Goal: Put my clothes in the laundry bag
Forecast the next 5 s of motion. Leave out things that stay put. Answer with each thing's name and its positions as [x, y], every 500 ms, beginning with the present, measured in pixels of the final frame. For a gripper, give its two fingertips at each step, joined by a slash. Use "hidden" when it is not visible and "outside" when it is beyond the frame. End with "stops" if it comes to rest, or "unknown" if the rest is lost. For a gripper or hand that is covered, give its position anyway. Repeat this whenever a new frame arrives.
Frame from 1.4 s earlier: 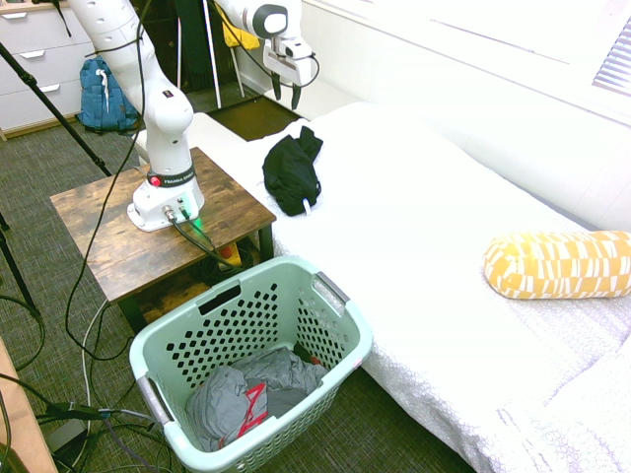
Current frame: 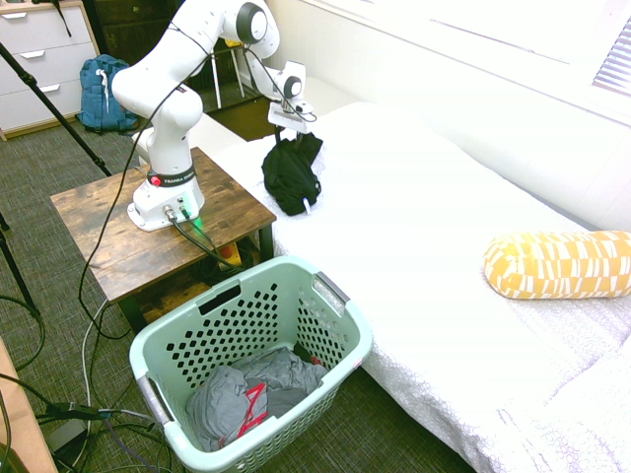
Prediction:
black garment: [292, 173] [292, 175] [293, 176] [294, 176] [297, 174] [316, 151] [337, 130] [297, 201] [263, 277] [273, 337] [282, 371]
robot gripper: [279, 147]/[298, 152] [284, 152]/[299, 156] [289, 157]/[300, 160] [295, 154]/[303, 157] [301, 145]/[307, 148] [319, 115]/[324, 117] [342, 71]/[349, 73] [302, 130]/[309, 132] [258, 225]/[264, 229] [264, 246]/[274, 253] [324, 192]/[339, 200]

